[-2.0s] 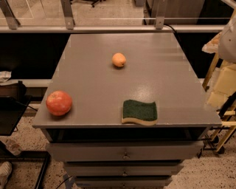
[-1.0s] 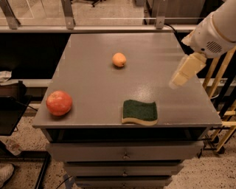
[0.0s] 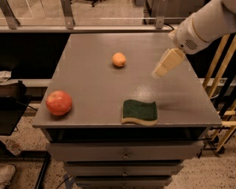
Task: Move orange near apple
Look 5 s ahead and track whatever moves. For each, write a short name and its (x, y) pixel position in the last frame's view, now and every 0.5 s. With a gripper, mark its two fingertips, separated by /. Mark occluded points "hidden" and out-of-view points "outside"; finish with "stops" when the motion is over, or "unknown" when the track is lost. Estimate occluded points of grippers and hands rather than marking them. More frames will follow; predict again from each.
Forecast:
robot gripper: (155, 75)/(169, 35) (144, 73)/(159, 37) (136, 71)/(155, 38) (129, 68)/(148, 38) (126, 66)/(145, 38) (122, 67)/(140, 39) (119, 67)/(136, 40) (117, 68)/(133, 41) (115, 68)/(131, 43) (117, 64)/(121, 54) (117, 63)/(120, 55)

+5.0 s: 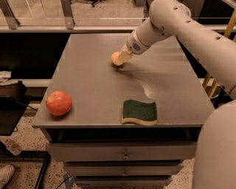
orange: (118, 59) (121, 55) (122, 57) (120, 61) (114, 64) (106, 68) (94, 75) (84, 85) (76, 91) (75, 92) (78, 92)
robot gripper: (117, 63)/(120, 55) (121, 59)/(123, 51) (124, 62)/(123, 52) (123, 66)/(120, 56) (118, 68)/(114, 58) (111, 71)/(105, 61) (100, 78)/(92, 68) (91, 80)/(84, 75) (83, 82)/(81, 79) (82, 83)/(79, 81) (85, 81)/(83, 78)

